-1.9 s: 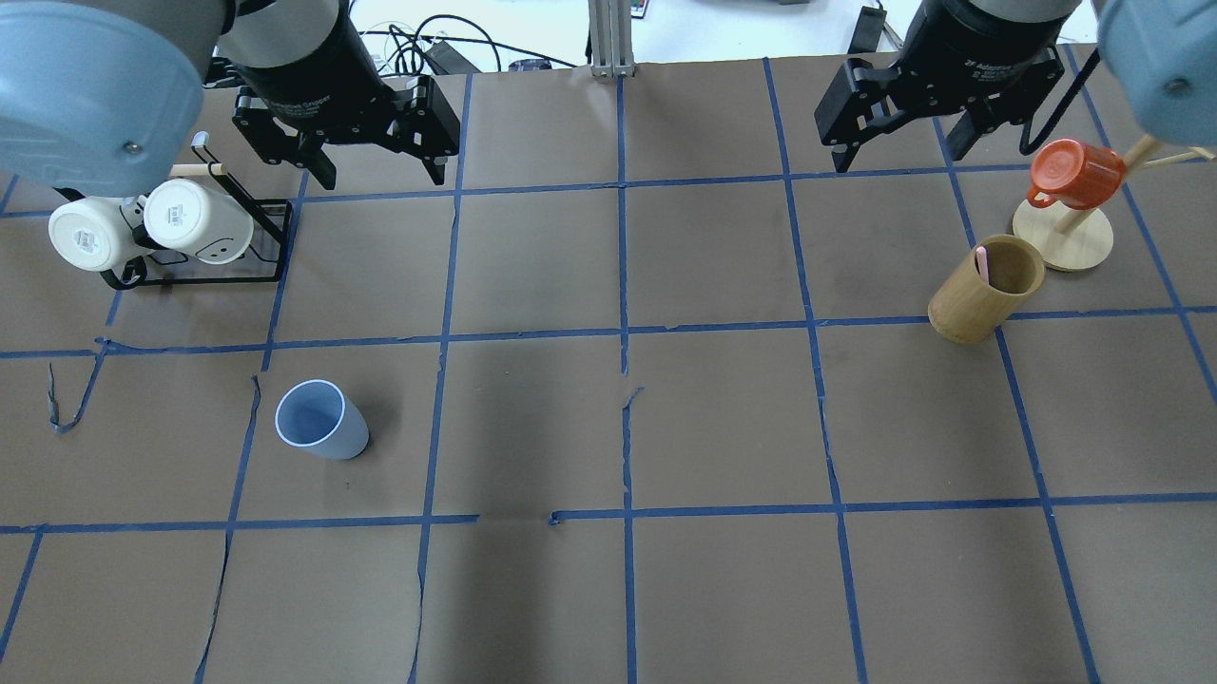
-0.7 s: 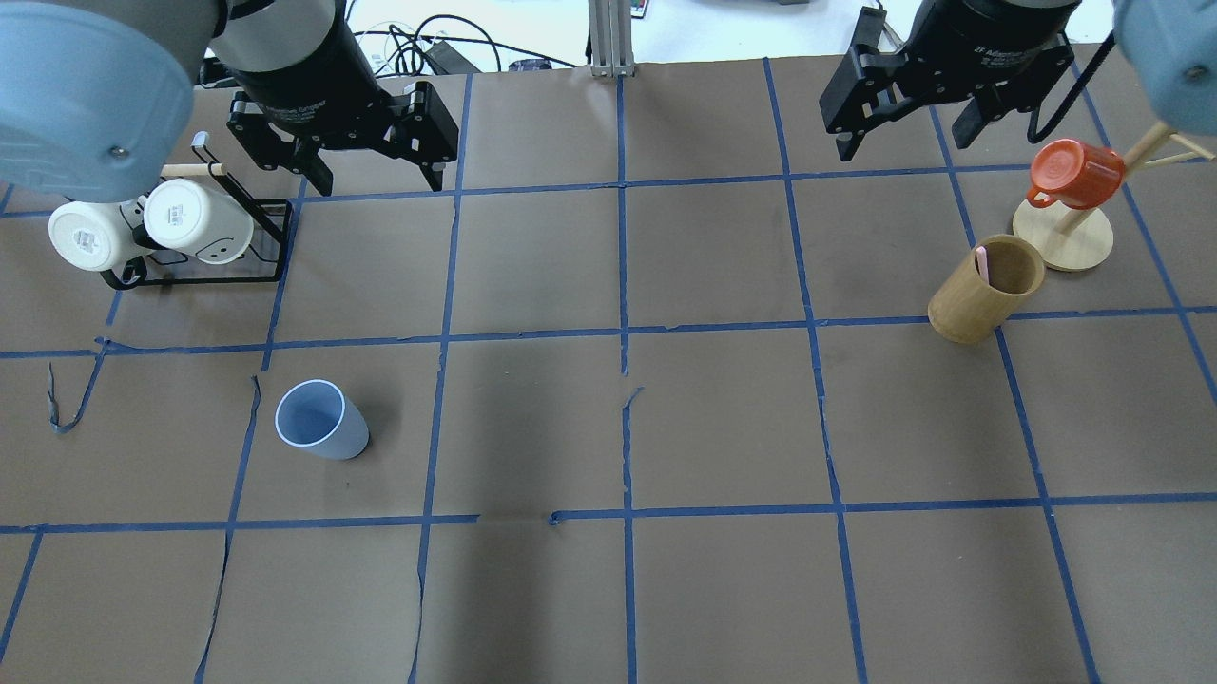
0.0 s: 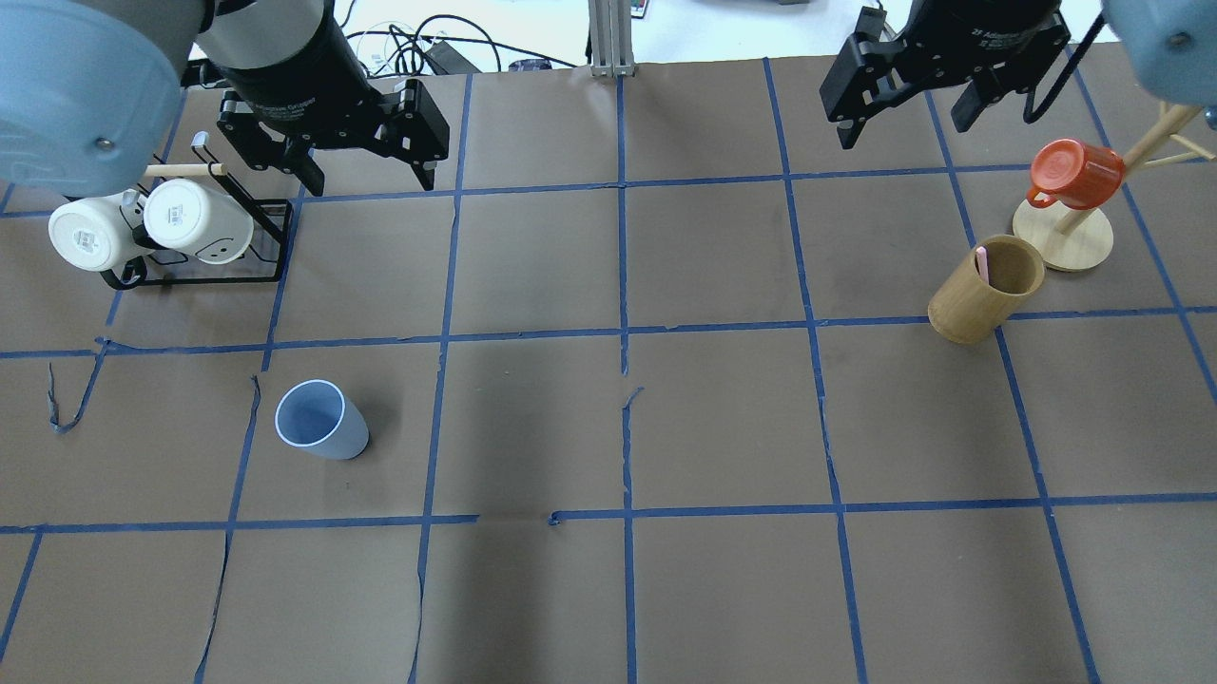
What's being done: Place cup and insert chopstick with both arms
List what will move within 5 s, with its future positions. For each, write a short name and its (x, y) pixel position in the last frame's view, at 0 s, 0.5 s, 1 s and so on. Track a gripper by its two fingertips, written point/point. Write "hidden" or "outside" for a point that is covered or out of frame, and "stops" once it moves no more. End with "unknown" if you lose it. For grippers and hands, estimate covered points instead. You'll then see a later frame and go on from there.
light blue cup: (321, 420) (321, 420) (321, 420) (321, 420) (321, 420) (320, 414) (332, 388) (402, 341) (501, 257) (574, 203) (611, 197)
robot's left gripper: (326, 189)/(427, 182) (327, 194)/(427, 187) (327, 285)/(417, 280) (319, 382)/(397, 379) (329, 419)/(390, 418) (352, 425)/(363, 425) (356, 379)/(359, 379) (454, 312)/(458, 311) (551, 220)/(554, 219) (608, 171)/(611, 170) (631, 185)/(634, 184)
robot's right gripper: (848, 139)/(953, 124) (839, 175)/(939, 160) (845, 179)/(923, 173) (924, 216)/(1020, 212) (932, 242)/(1027, 216) (917, 272)/(994, 234) (930, 289)/(1004, 249) (954, 283)/(1021, 249) (976, 275)/(1012, 257) (973, 268)/(1008, 251) (986, 257)/(999, 251)

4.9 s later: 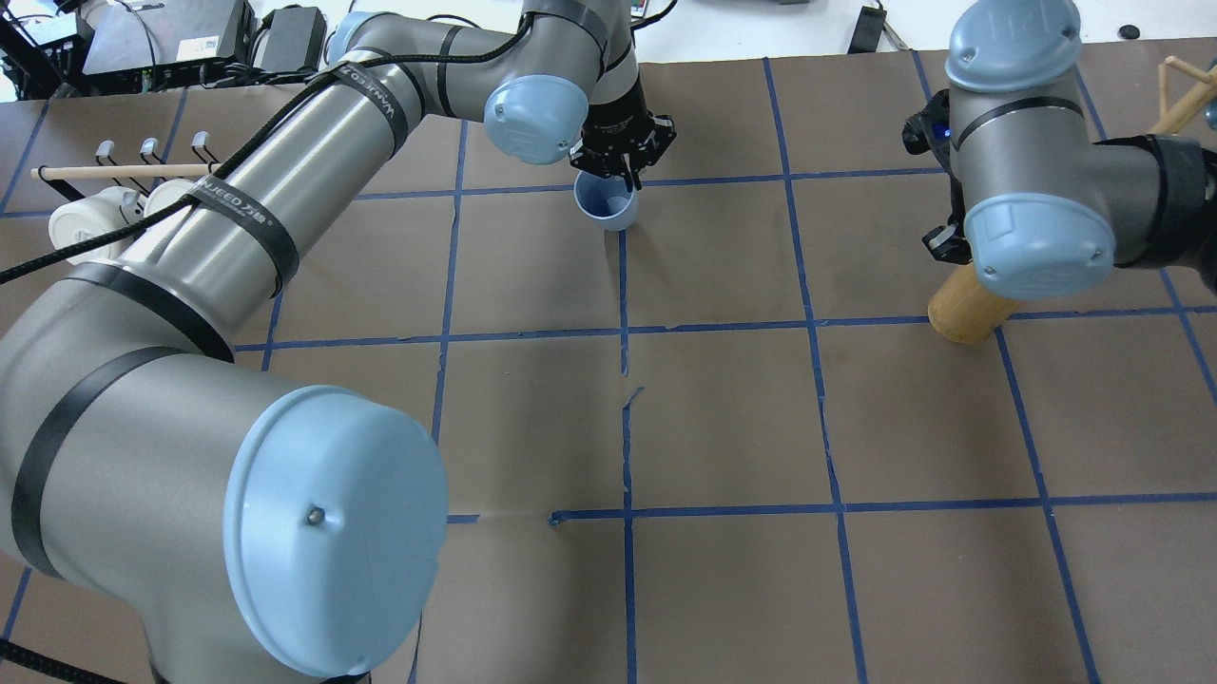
pink chopstick: hidden hidden hidden (972, 164) (900, 145) (802, 110) (691, 95) (637, 114) (626, 130) (624, 153) (627, 179)
robot's left gripper: (630, 183)/(633, 182) (616, 183)/(649, 172) (552, 168)/(627, 147) (434, 173)/(529, 153) (326, 238)/(427, 222) (308, 230)/(408, 225) (299, 223)/(399, 221) stops
robot's right gripper: (982, 261)/(1001, 251) (993, 245)/(1001, 241) (1019, 182)/(1028, 177) (1002, 113)/(1012, 109) (908, 94)/(917, 92) (788, 44)/(797, 44) (684, 64)/(693, 66) (635, 92)/(643, 94) (626, 105)/(634, 107) (626, 126)/(634, 128) (617, 115)/(646, 121)

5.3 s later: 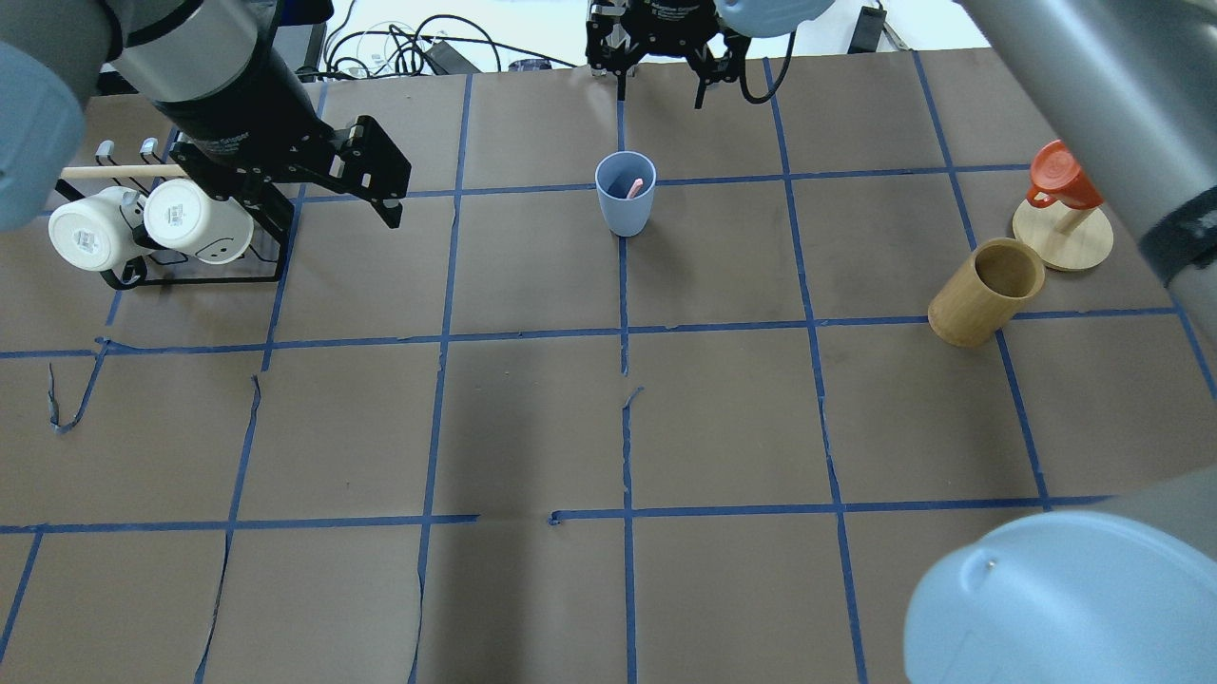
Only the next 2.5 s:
robot's right gripper: (627, 95)/(696, 102) (788, 143)/(868, 132) (864, 207)/(971, 188) (855, 179)/(959, 157) (838, 162)/(940, 142) (830, 152)/(932, 137)

